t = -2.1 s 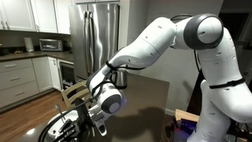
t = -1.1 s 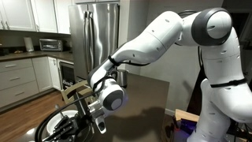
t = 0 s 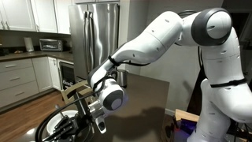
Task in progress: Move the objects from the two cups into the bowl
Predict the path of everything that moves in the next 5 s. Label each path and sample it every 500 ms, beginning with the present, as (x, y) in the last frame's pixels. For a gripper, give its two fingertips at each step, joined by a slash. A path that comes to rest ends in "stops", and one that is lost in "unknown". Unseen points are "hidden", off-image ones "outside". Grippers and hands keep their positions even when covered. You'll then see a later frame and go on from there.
pale blue mug: hidden hidden (38, 140) (43, 134) (49, 128) (56, 120) (61, 118) (62, 122) (61, 121) (63, 119) (65, 116)
brown snack pieces: hidden hidden hidden (45, 137) (51, 129) (57, 122) (63, 120) (63, 124) (63, 123) (65, 121) (68, 118)
gripper: outside outside (48, 140)/(48, 137) (56, 125)/(56, 122) (60, 121)/(60, 118) (65, 112)/(65, 110) (71, 112)/(71, 109) (70, 120)/(69, 117) (69, 116)/(68, 113) (69, 116)/(68, 113) (73, 113)/(72, 110)

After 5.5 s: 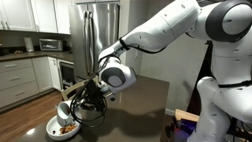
pale blue mug: (67, 110) (64, 109) (65, 109) (65, 109) (65, 107) (62, 102) (60, 98) (61, 99) (62, 102) stops
brown snack pieces: (69, 112) (66, 112) (66, 113) (67, 115) (66, 118) (64, 122) (62, 126) (62, 127) stops
gripper: (74, 107)/(73, 104) (71, 108)/(70, 106) (71, 107)/(70, 105) (73, 110)/(70, 109) (73, 110)/(71, 108) (72, 109)/(70, 108) (69, 99)/(66, 98) (73, 102)/(70, 101) (77, 112)/(74, 110) (74, 106)/(71, 105) (68, 97)/(66, 95)

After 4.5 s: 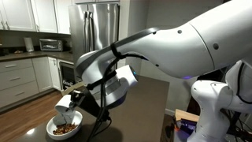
pale blue mug: (64, 105) (64, 103) (64, 103) (68, 112) (64, 109) (59, 100) (59, 98) (63, 105) (61, 99) (63, 105) (64, 108)
gripper: (73, 106)/(71, 104) (68, 97)/(65, 95) (74, 104)/(72, 103) (79, 115)/(76, 115) (74, 112)/(72, 111) (68, 100)/(66, 100) (68, 98)/(65, 97) (74, 110)/(72, 109) (68, 94)/(66, 93) (71, 107)/(68, 106) (73, 108)/(71, 107)

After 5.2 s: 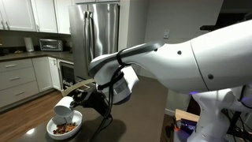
pale blue mug: (64, 107) (61, 106) (44, 117) (36, 125) (33, 128) (33, 129) (36, 133) (38, 137) (40, 140) hidden hidden
gripper: (74, 106)/(71, 104) (72, 102)/(70, 100) (60, 112)/(58, 108) (54, 121)/(52, 117) (55, 122)/(53, 119) (55, 122)/(53, 119) (56, 128)/(55, 125) (58, 132)/(57, 128) outside outside outside

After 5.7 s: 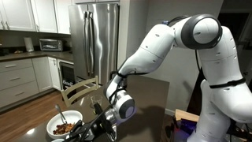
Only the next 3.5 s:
gripper: outside outside outside/(62, 132) (71, 138)/(66, 124) (85, 132)/(74, 121) (94, 119)/(80, 109) (97, 107)/(81, 99) (100, 106)/(85, 100)

